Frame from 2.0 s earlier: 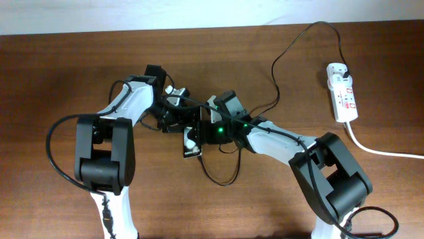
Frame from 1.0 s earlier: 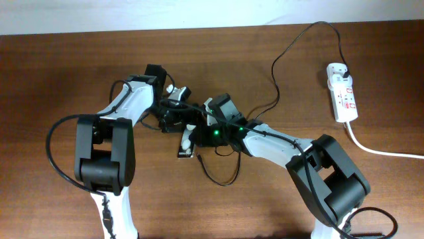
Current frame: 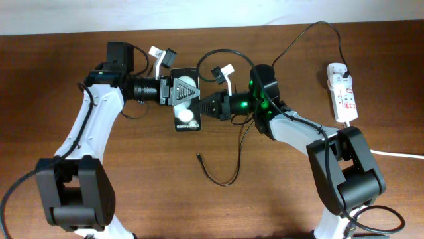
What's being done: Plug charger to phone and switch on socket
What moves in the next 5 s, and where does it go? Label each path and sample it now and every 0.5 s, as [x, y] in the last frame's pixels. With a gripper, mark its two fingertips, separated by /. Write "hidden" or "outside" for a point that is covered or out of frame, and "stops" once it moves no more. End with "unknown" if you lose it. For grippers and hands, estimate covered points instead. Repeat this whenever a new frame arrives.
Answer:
black Galaxy phone: [186, 100] [191, 95] [192, 93] [191, 91] [189, 79] [191, 80] [189, 84] [188, 87] [183, 92] [167, 113] [155, 123]
robot's left gripper: [194, 90]/[199, 92] [199, 88]/[202, 91] [199, 87]/[200, 87] [199, 84]/[199, 84] [197, 82]/[198, 83] [196, 82]/[197, 82] [196, 82]/[196, 82] [196, 83]/[196, 83] [184, 94]/[185, 93] [163, 115]/[163, 115] [153, 122]/[154, 122]
robot's right gripper: [192, 108]/[192, 108] [199, 102]/[199, 101] [200, 101]/[200, 101] [200, 105]/[200, 103] [195, 96]/[195, 96] [195, 97]/[195, 97] [196, 101]/[196, 101] [196, 100]/[196, 100] [198, 98]/[201, 100] [198, 145]/[216, 149] [188, 166]/[212, 154]

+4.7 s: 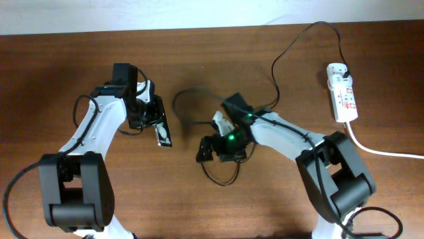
black Galaxy phone: [160, 121] [154, 124] [153, 124] [152, 124] [153, 118] [153, 112] [152, 109] [148, 110] stops
black charger cable: [273, 104] [273, 104] [273, 104] [273, 104] [269, 102] [266, 100] [262, 99] stops
robot's left gripper: [162, 119]/[163, 119] [153, 122]/[154, 122] [153, 123]/[154, 122] [153, 123]/[154, 122] [158, 114]/[159, 114] [157, 104]/[157, 104] [154, 104]/[154, 104] stops
robot's right gripper: [198, 160]/[221, 160] [198, 161]/[206, 156] [199, 165]/[206, 160] [202, 166]/[205, 164] [204, 161]/[204, 161] [193, 157]/[193, 157] [176, 152]/[176, 152] [170, 150]/[170, 150] stops

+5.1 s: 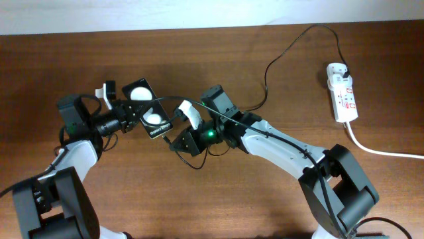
black Galaxy phone: [148, 108] [148, 108] [147, 108] [147, 109] [147, 109] [144, 107] [140, 104] [138, 101] [143, 105] [163, 113] [180, 124]
black charger cable: [260, 98] [260, 98] [259, 98] [259, 98] [259, 98] [258, 97] [256, 96] [255, 94] [256, 96] [262, 101] [268, 106]
robot's left gripper: [152, 105]/[152, 104] [152, 105]/[152, 104] [152, 105]/[152, 104] [152, 105]/[152, 105] [151, 105]/[151, 105] [147, 103]/[147, 103] [146, 102]/[146, 101] [144, 99]/[144, 98] [147, 101]/[147, 100] [170, 109]/[170, 109] [181, 120]/[182, 120]
robot's right gripper: [171, 148]/[171, 148] [172, 145]/[172, 145] [170, 147]/[170, 147] [170, 147]/[170, 147] [171, 145]/[171, 145] [168, 140]/[168, 140] [164, 138]/[164, 138] [161, 134]/[162, 134] [151, 129]/[168, 121] [211, 131]/[232, 133] [234, 144]/[262, 145]

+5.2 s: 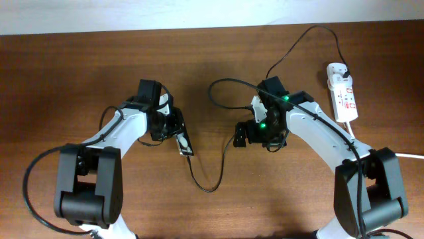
robot's left gripper: [183, 129]/[184, 129] [178, 131]/[186, 128] [175, 132]/[186, 128] [150, 117]/[173, 105] stops
robot's right gripper: [235, 144]/[262, 145] [235, 144]/[262, 144] [235, 144]/[262, 144] [240, 133]/[265, 135] [351, 89]/[378, 111] [354, 93]/[375, 114] [349, 89]/[370, 109] [343, 93]/[367, 109] [338, 96]/[365, 109] stops

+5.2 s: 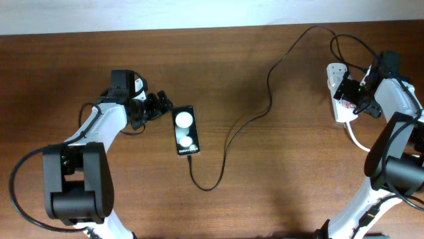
robot's left gripper: [149, 117]/[172, 105] [140, 95]/[165, 83] [136, 122]/[163, 115] [133, 149]/[162, 148] [114, 153]/[148, 152] [110, 151]/[146, 152] stops
robot's right gripper: [338, 96]/[365, 109] [338, 96]/[365, 109] [338, 96]/[365, 109] [338, 96]/[365, 109] [338, 96]/[365, 109] [338, 96]/[365, 109] [338, 96]/[365, 109] [374, 60]/[408, 75] [376, 52]/[420, 67] [307, 87]/[342, 88] [285, 142]/[315, 140]

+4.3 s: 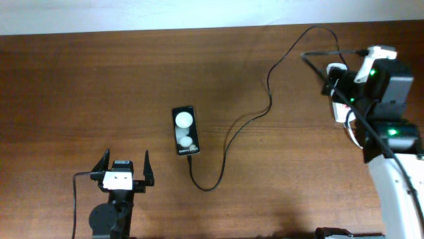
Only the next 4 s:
robot's right gripper: [329, 69]/[368, 76] [288, 126]/[318, 124] [284, 154]/[313, 151] [279, 158]/[309, 152] [281, 150]/[314, 141] stops

